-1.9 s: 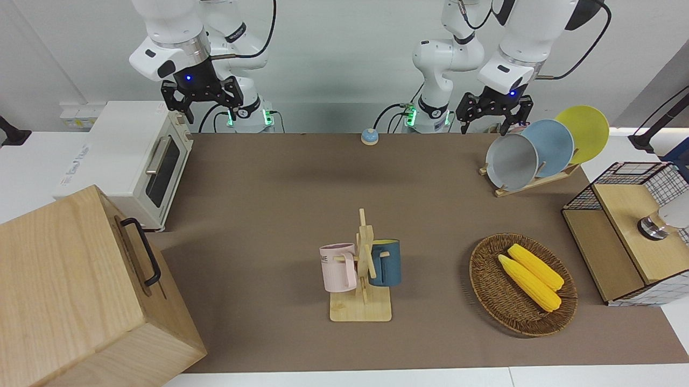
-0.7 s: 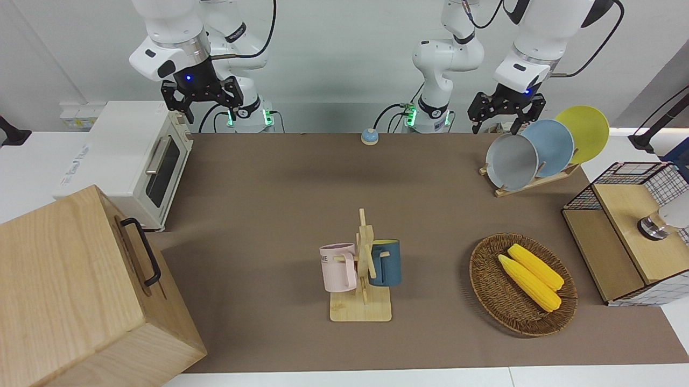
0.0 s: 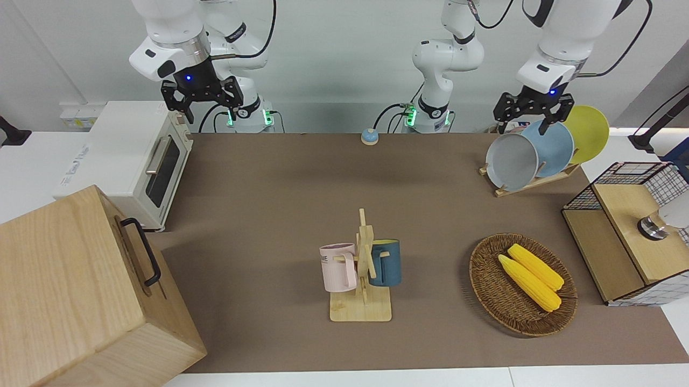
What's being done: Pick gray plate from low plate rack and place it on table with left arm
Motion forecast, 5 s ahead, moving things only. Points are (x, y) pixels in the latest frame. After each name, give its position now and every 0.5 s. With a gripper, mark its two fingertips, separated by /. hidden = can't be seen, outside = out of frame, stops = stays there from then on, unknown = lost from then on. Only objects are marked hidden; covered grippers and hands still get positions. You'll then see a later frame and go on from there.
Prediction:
robot's left gripper: (501, 132)/(538, 132) (535, 129)/(572, 129) (540, 131)/(574, 130) (537, 138)/(571, 137) (530, 147)/(563, 146) (523, 148)/(556, 147) (521, 153)/(553, 152) (518, 158)/(549, 157) (519, 159)/(546, 158) (529, 160)/(534, 160) (529, 160)/(533, 160)

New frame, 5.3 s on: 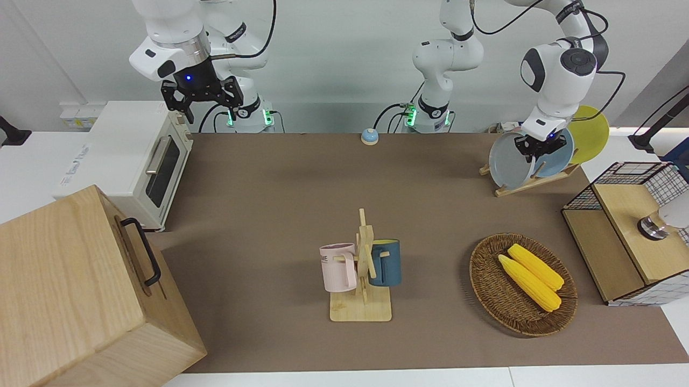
gray plate: (514, 160) (514, 150) (504, 147) (473, 142) (461, 151) (449, 159) (438, 167) (438, 168) (438, 173) stops
robot's left gripper: (531, 155)/(536, 155) (527, 144)/(532, 144) (508, 140)/(513, 140) (483, 143)/(487, 143) (465, 156)/(469, 156) (463, 165)/(466, 166) (454, 173)/(458, 174) (455, 174)/(459, 176) (450, 171)/(469, 178) (458, 170)/(482, 178) (478, 166)/(507, 171)

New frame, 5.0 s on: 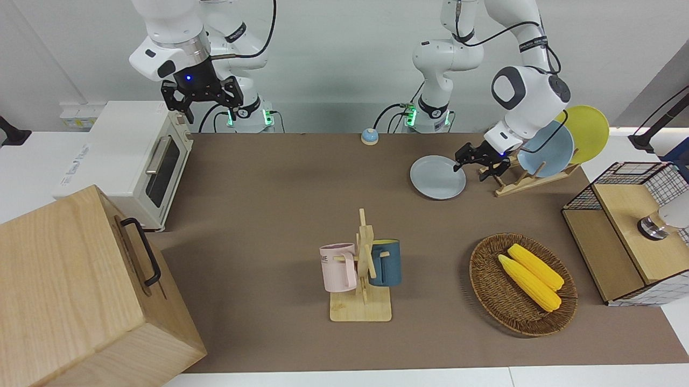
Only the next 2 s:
robot's left gripper: (478, 166)/(507, 171) (500, 141)/(531, 144) (507, 129)/(541, 131) (506, 125)/(541, 126) (500, 125)/(535, 126)

